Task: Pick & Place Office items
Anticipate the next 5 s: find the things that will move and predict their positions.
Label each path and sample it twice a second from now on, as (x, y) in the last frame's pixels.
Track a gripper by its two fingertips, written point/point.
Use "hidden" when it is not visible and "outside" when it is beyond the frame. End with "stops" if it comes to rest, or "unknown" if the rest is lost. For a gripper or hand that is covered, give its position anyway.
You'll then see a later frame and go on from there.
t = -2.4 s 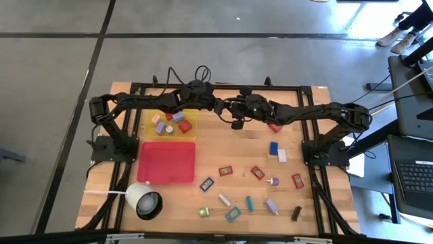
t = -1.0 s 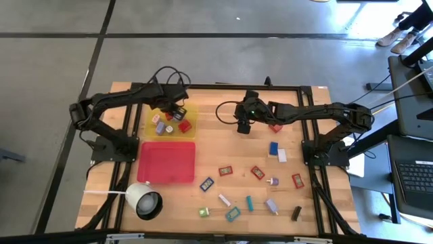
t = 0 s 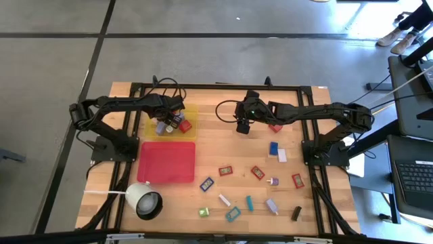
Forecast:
red eraser: (225, 171) (225, 171) (225, 171) (225, 171) (225, 171) (225, 171) (225, 171) (226, 170) (226, 169) (214, 155) (197, 155)
robot's left gripper: (162, 115)/(168, 118) (162, 114)/(169, 119) (176, 110)/(183, 115) (209, 132)/(211, 141) (222, 149)/(224, 160) (226, 160)/(228, 172) (226, 163)/(227, 177) (224, 164)/(225, 177) (224, 166)/(224, 173) (210, 153)/(212, 159) (178, 155)/(183, 161)
robot's right gripper: (234, 115)/(237, 104) (234, 115)/(237, 104) (232, 129)/(234, 118) (234, 136)/(235, 125) (248, 140)/(251, 129) (250, 141)/(252, 130) (250, 141)/(252, 130) (249, 140)/(251, 130) (249, 140)/(250, 130) (248, 140)/(250, 129) (247, 135)/(250, 124)

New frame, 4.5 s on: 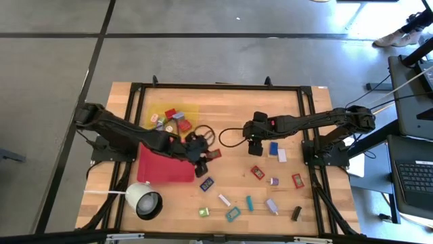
red eraser: (214, 155) (197, 155) hidden hidden hidden (167, 163) hidden hidden (167, 163) hidden (167, 163)
robot's left gripper: (210, 153)/(212, 159) (178, 155)/(183, 161) (170, 160)/(175, 165) (169, 161)/(173, 167) (162, 156)/(169, 163) (199, 159)/(203, 168) (212, 176)/(214, 188) (212, 175)/(217, 186) (211, 175)/(217, 185) (220, 178)/(216, 191) (215, 182)/(208, 193)

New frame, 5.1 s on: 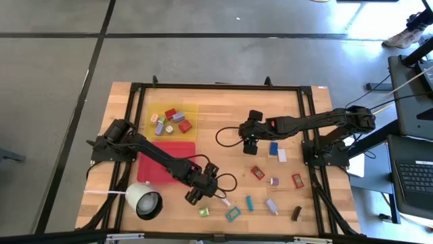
robot's left gripper: (215, 181)/(207, 192) (213, 179)/(205, 193) (212, 178)/(204, 191) (210, 177)/(205, 190) (211, 176)/(209, 186) (212, 176)/(211, 183) (209, 177)/(209, 179) (191, 162)/(192, 164) (168, 164)/(169, 166) stops

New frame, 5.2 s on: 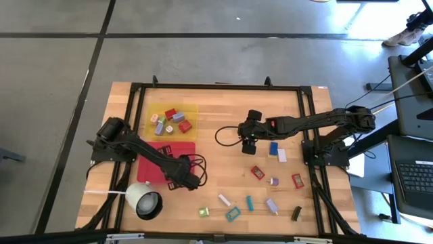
white eraser: (225, 200) (225, 200) (225, 200) (225, 200) (225, 200) (225, 200) (225, 201) (227, 174) (208, 152) (178, 157) hidden
robot's left gripper: (167, 162)/(169, 169) (174, 156)/(177, 164) (206, 168)/(207, 176) (219, 184)/(218, 193) (223, 188)/(219, 200) (224, 190)/(220, 199) (223, 197)/(222, 200) (222, 172)/(222, 175) (202, 151)/(203, 154) (172, 157)/(173, 159) (169, 160)/(171, 164)
robot's right gripper: (240, 137)/(242, 127) (239, 137)/(240, 126) (233, 135)/(237, 126) (232, 137)/(236, 128) (233, 132)/(238, 123) stops

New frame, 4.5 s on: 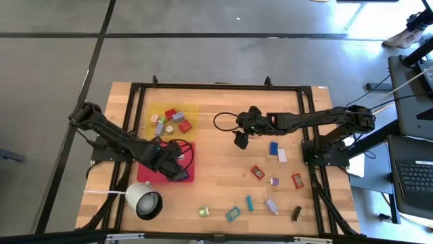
white eraser: (178, 157) hidden hidden (174, 166) stops
robot's left gripper: (172, 157)/(173, 159) (169, 160)/(171, 164) (180, 156)/(183, 163) (209, 183)/(207, 193) (206, 191)/(205, 202) (205, 204)/(205, 214) (205, 203)/(204, 214) (207, 197)/(209, 208) (206, 203)/(208, 215) (205, 206)/(206, 218) (205, 209)/(206, 215)

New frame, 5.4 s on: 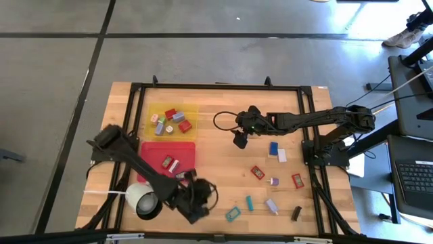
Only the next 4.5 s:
robot's left gripper: (209, 188)/(212, 194) (187, 136)/(192, 141) (169, 116)/(175, 120) (177, 117)/(182, 120) (178, 117)/(184, 123) (186, 118)/(191, 123) (205, 131)/(210, 138) (213, 145)/(216, 154) stops
robot's right gripper: (232, 131)/(236, 122) (229, 129)/(233, 120) (227, 128)/(232, 119) (227, 131)/(231, 121) (227, 131)/(232, 122) (249, 136)/(253, 127) (273, 127)/(282, 118) (273, 129)/(283, 121) (272, 131)/(280, 124) (267, 131)/(273, 126)

